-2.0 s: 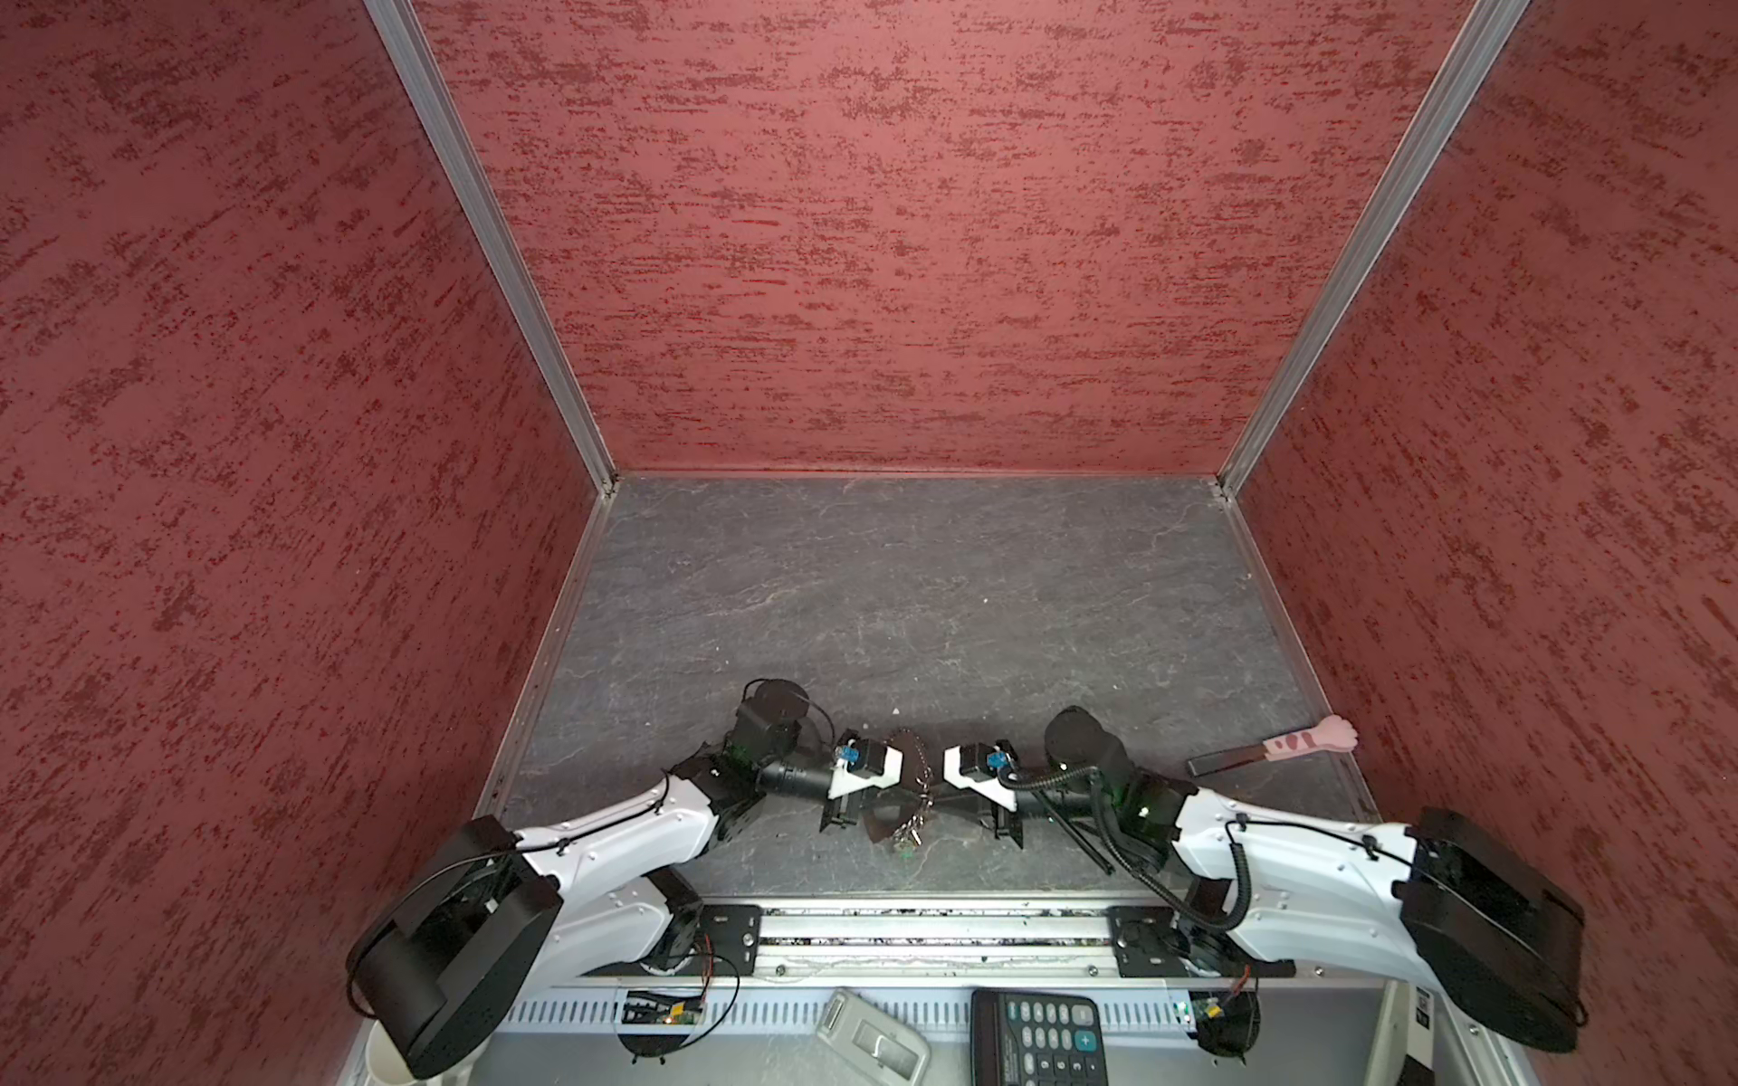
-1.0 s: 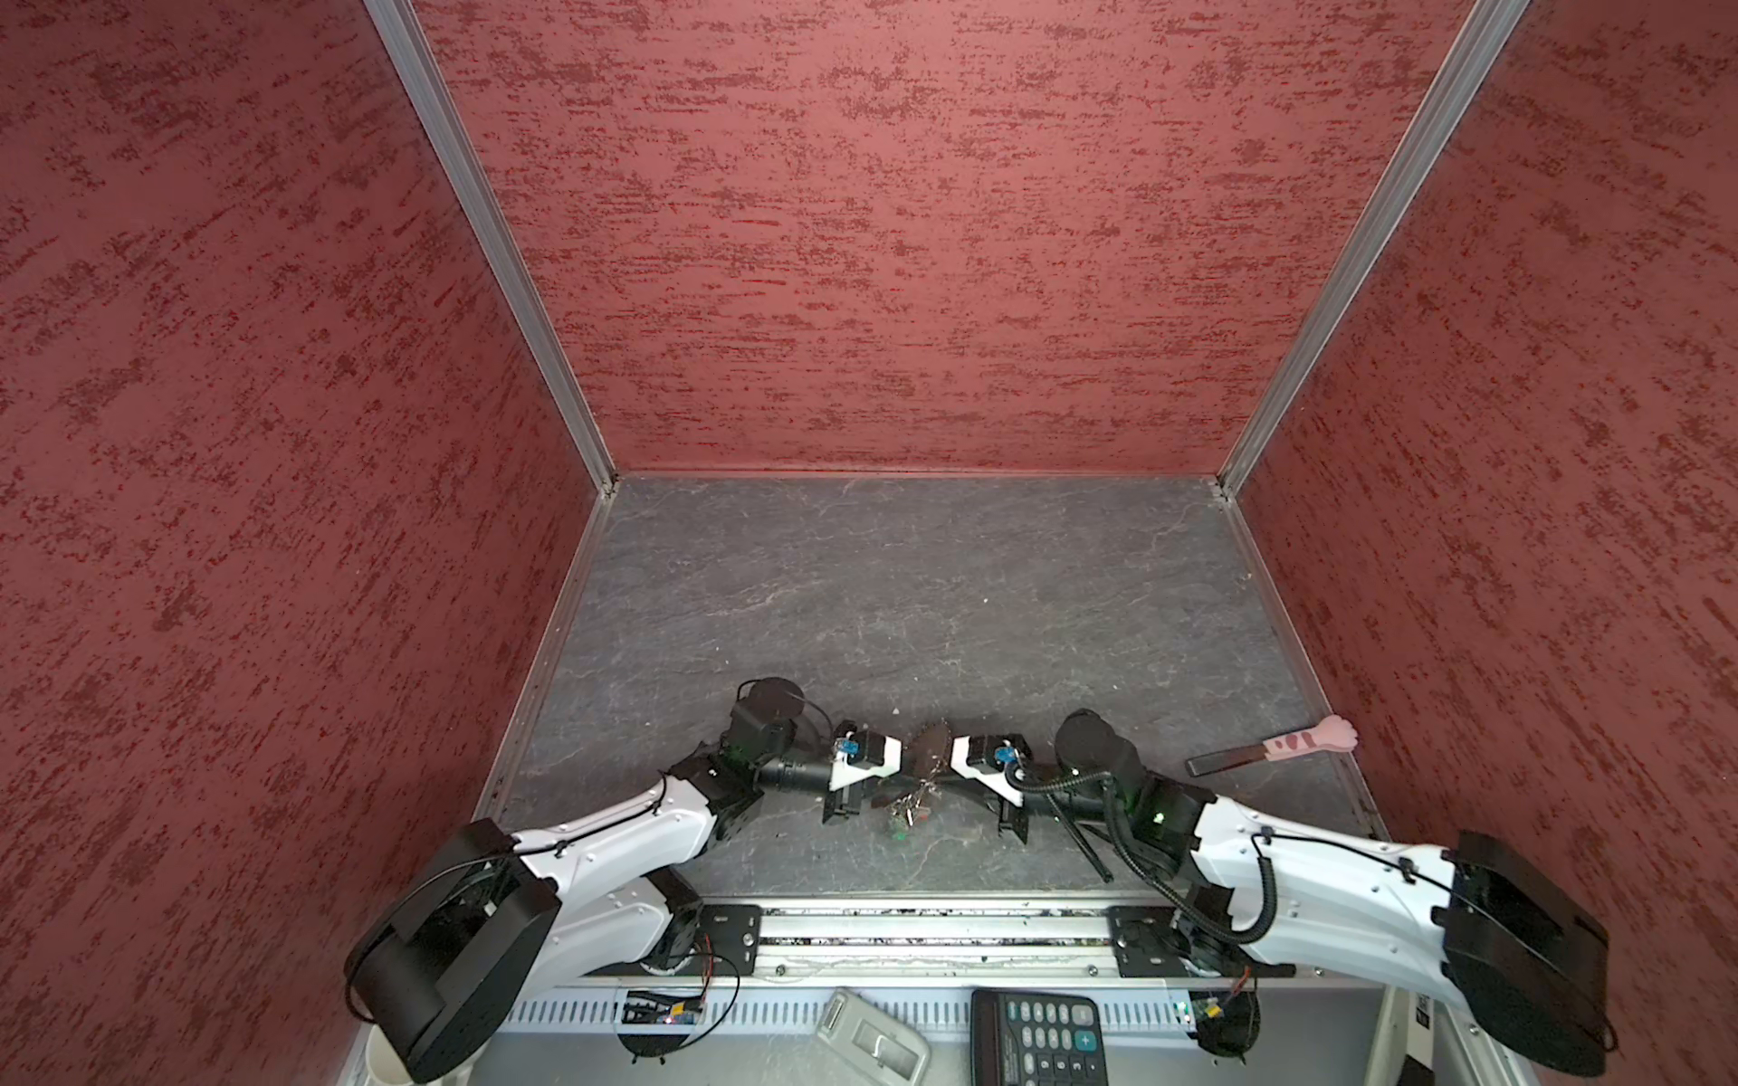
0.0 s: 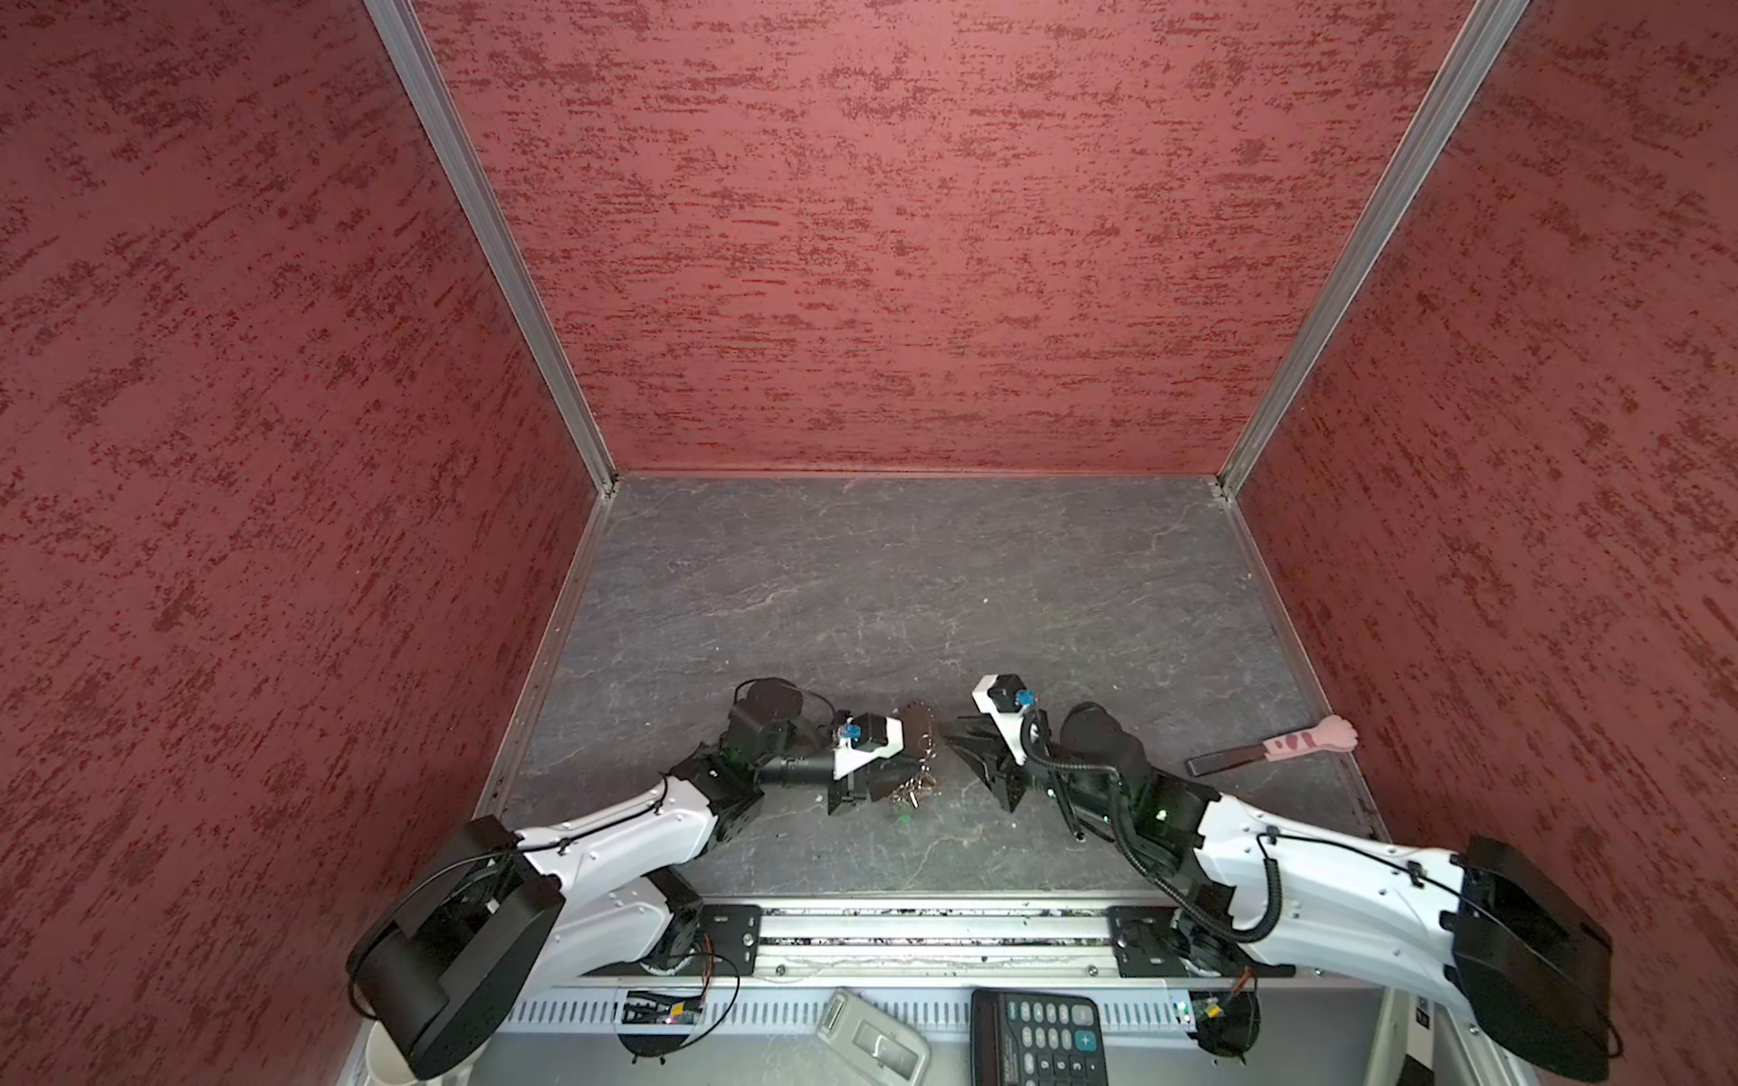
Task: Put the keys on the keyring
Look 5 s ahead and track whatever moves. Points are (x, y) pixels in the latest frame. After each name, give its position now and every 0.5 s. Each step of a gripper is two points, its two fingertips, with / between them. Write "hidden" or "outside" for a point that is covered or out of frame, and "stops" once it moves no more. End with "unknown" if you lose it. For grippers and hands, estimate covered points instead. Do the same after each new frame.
metal keyring disc with keys: (910, 749) (910, 750) (908, 758) (906, 759) (909, 755) (959, 673) (934, 668) stops
robot's left gripper: (919, 765)/(919, 765) (924, 768)/(924, 768) (926, 790)/(926, 790) (928, 797)/(928, 797) (929, 779)/(929, 805) (908, 696)/(926, 730) (865, 649)/(889, 659) (878, 656)/(897, 664) (870, 658)/(889, 666) (892, 667)/(895, 669) (903, 672)/(903, 673)
robot's right gripper: (947, 737)/(958, 722) (938, 718)/(959, 721) (914, 745)/(937, 755) (911, 761)/(924, 767) (916, 751)/(920, 753) (978, 671)/(982, 672) (954, 665)/(956, 665) (948, 664)/(949, 663) (954, 659)/(955, 658) stops

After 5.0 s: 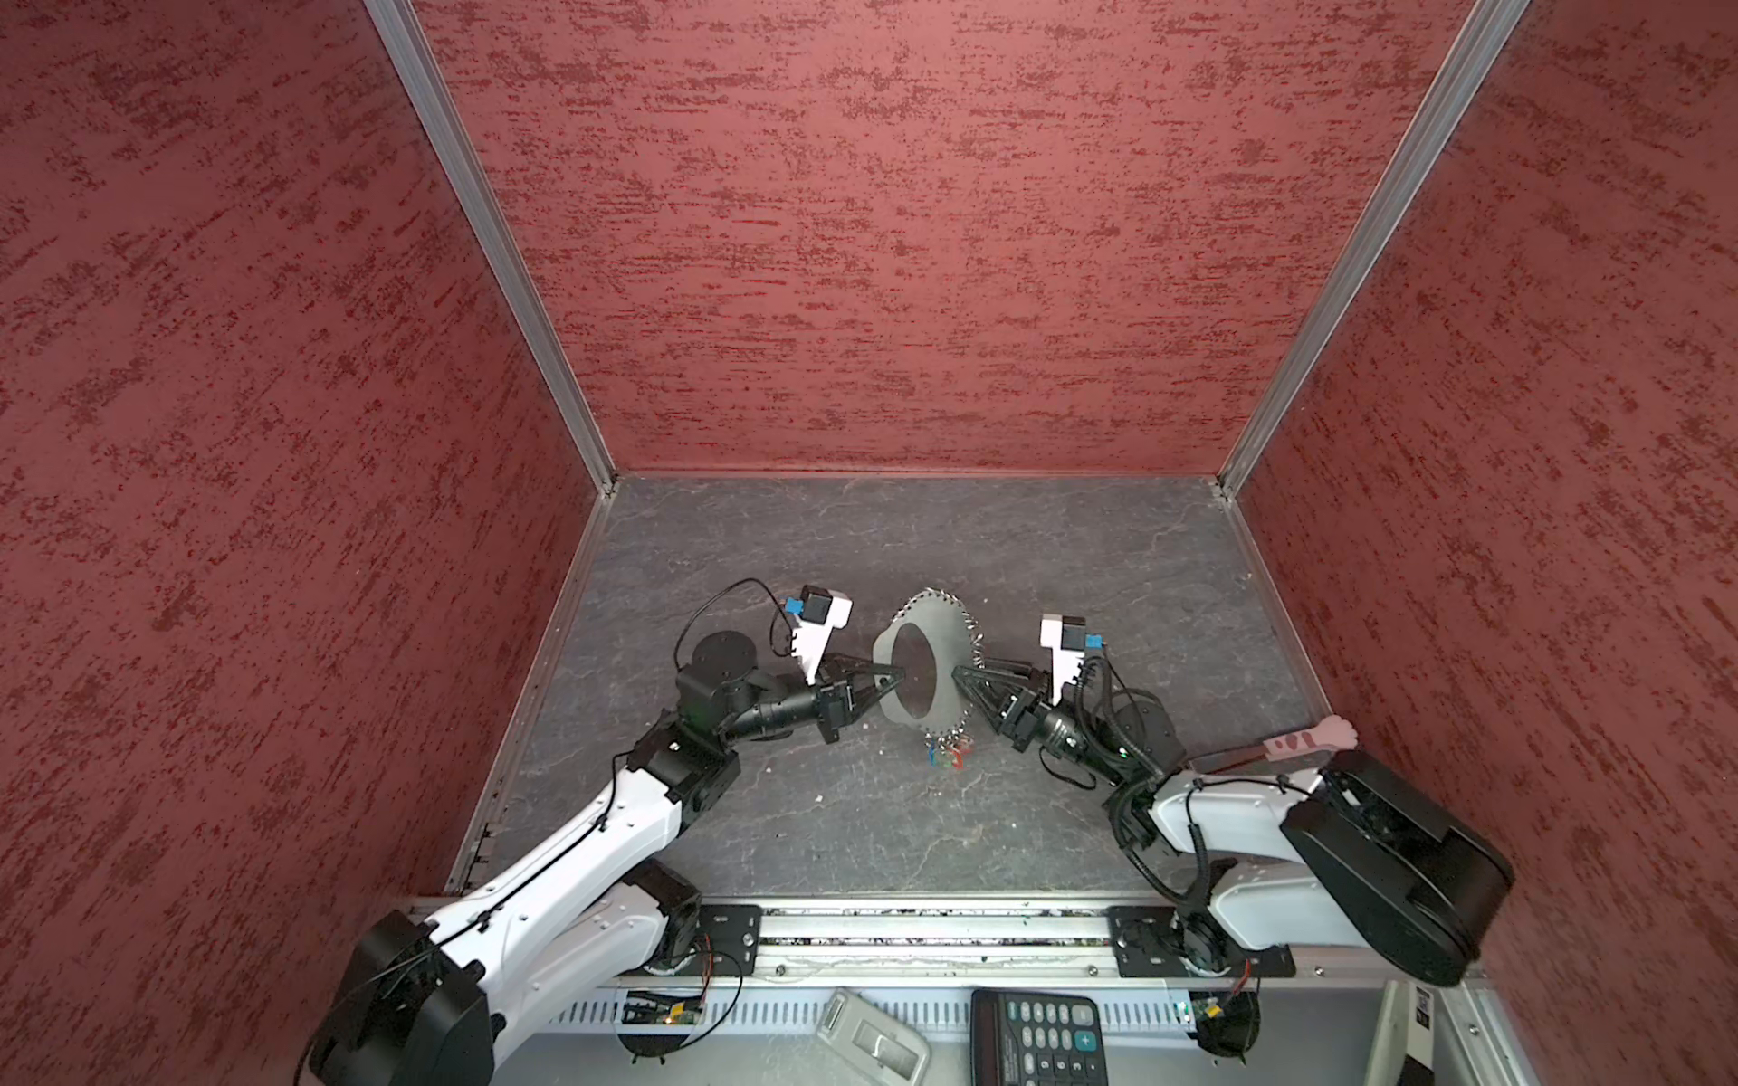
metal keyring disc with keys: (929, 665) (891, 641) (836, 638) hidden hidden (933, 601) stops
robot's left gripper: (903, 672)/(903, 672) (881, 648)/(881, 648) (826, 624)/(826, 624) (779, 542)/(779, 542) (894, 574)/(894, 574) (969, 588)/(986, 614) (911, 572)/(957, 602) (671, 634)/(740, 630) (695, 606)/(758, 612) stops
robot's right gripper: (960, 666)/(965, 657) (1006, 649)/(1039, 639) (1027, 667)/(1067, 657) (1039, 670)/(1081, 660) (1044, 675)/(1087, 666) (1040, 681)/(1083, 673) (1055, 670)/(1112, 666) (1094, 628)/(1165, 629) (1124, 615)/(1193, 620) (1136, 608)/(1200, 617) (1134, 603)/(1198, 610)

